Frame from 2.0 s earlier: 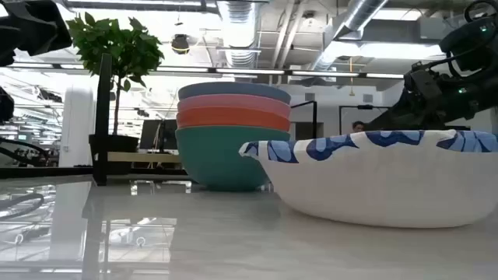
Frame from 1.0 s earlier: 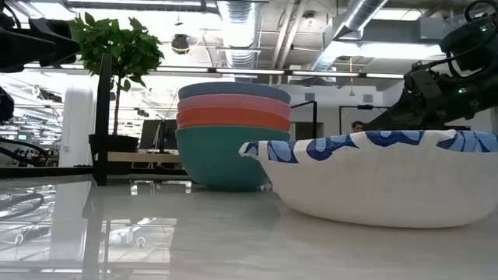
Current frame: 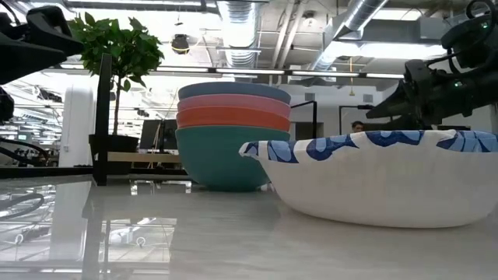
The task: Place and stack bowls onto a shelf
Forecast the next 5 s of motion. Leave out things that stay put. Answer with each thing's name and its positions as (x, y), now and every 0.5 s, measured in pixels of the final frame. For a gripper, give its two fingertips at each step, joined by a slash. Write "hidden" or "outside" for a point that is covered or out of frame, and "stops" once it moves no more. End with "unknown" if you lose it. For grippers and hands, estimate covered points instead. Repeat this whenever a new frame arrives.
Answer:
robot's left gripper: (85, 47)/(71, 55) (92, 28)/(80, 32) (100, 19)/(88, 1) (108, 59)/(108, 44) (108, 60)/(108, 44) (108, 42)/(106, 24) outside (99, 4)/outside (101, 26)/(99, 9) (102, 31)/(101, 15) (102, 33)/(102, 18)
robot's right gripper: (366, 116)/(372, 131) (363, 56)/(363, 78) (362, 56)/(362, 76) (354, 68)/(362, 79) (368, 110)/(381, 116) (380, 124)/(398, 130) (363, 91)/(378, 99) (390, 111)/(409, 116) (392, 148)/(415, 152) (395, 161)/(419, 164) (395, 168)/(419, 171)

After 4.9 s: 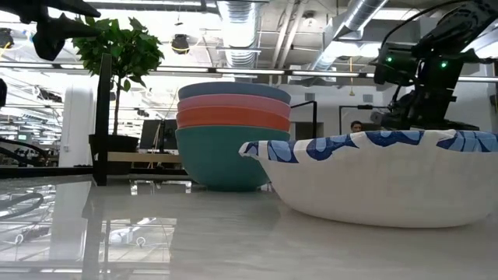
white paper bowl with blue pattern: hidden hidden hidden hidden (311, 61) (248, 80) (185, 99) (166, 119) (158, 139) stops
robot's right gripper: (396, 164)/(420, 167) (395, 172)/(409, 174) (396, 167)/(397, 167) (386, 118)/(386, 118) (336, 57)/(336, 57) (260, 67)/(260, 68) (215, 99)/(215, 100) (197, 130)/(198, 130) (194, 131)/(199, 136) (195, 111)/(207, 126) (254, 86)/(265, 94)

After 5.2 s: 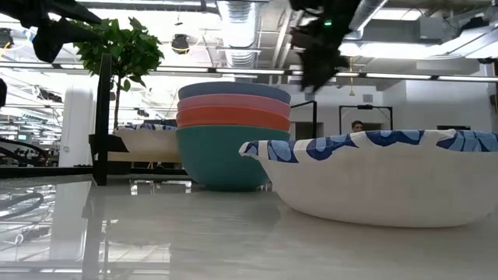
white paper bowl with blue pattern: hidden hidden hidden hidden (389, 142) (342, 122) (263, 88) (202, 76) (170, 97) (164, 117) (160, 127)
robot's right gripper: (303, 92)/(313, 95) (392, 139)/(403, 136) (412, 157)/(423, 156) (421, 177)/(432, 177) (416, 169)/(417, 169) (352, 85)/(353, 85) (276, 57)/(276, 57) (219, 85)/(219, 85) (207, 103)/(208, 104) (198, 123)/(198, 123) (193, 120)/(200, 126)

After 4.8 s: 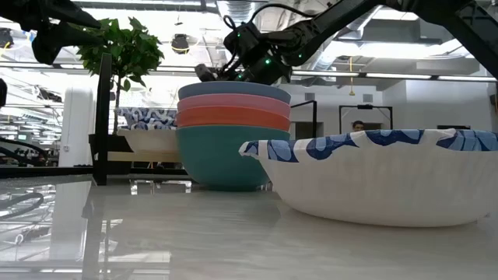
white paper bowl with blue pattern: hidden hidden hidden hidden hidden hidden hidden hidden (343, 56) (244, 39) (191, 65)
robot's right gripper: (197, 123)/(199, 126) (192, 96)/(204, 109) (271, 68)/(282, 79) (411, 93)/(422, 94) outside outside outside (472, 93)/(472, 93) (347, 40)/(347, 41) (259, 35)/(260, 35) (211, 90)/(211, 91)

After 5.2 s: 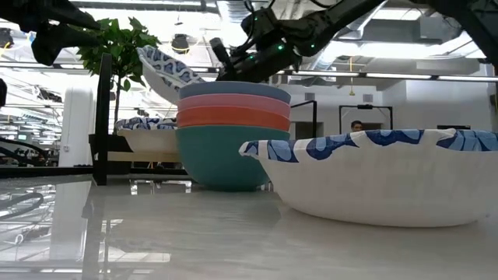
white paper bowl with blue pattern: (174, 79) (169, 103) (162, 127) stops
white paper bowl with blue pattern: (383, 177) (383, 177) (383, 177) (383, 177) (383, 177) (383, 177) (383, 177) (383, 177) (385, 164) (389, 132) (300, 4)
robot's right gripper: (202, 98)/(202, 98) (204, 111)/(206, 114) (198, 103)/(206, 112) (201, 80)/(212, 94) (282, 106)/(292, 112) (336, 62)/(341, 66) (401, 77)/(402, 79) (410, 153)/(414, 153) (421, 201)/(425, 200) (398, 134)/(398, 135) (315, 29)/(315, 29)

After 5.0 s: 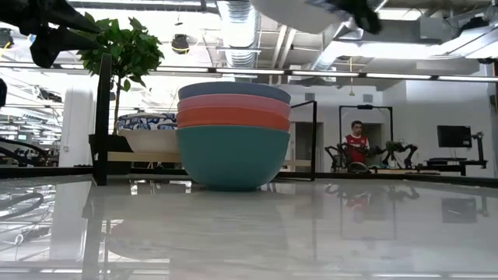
white paper bowl with blue pattern: (160, 128) (160, 128) (160, 128) (160, 128) (160, 128) (160, 128) (170, 125) (164, 129) stops
white paper bowl with blue pattern: (300, 4) (226, 14) (181, 48) (170, 75) (168, 92) (164, 107) (171, 117) (164, 123) stops
robot's right gripper: (315, 29)/(315, 29) (239, 39)/(239, 40) (203, 77)/(203, 77) (203, 97)/(204, 98) (200, 116)/(201, 117) (195, 106)/(202, 115) (202, 114)/(215, 128) (216, 104)/(229, 115) (248, 123)/(259, 125) (274, 71)/(282, 76) (260, 99)/(269, 102)

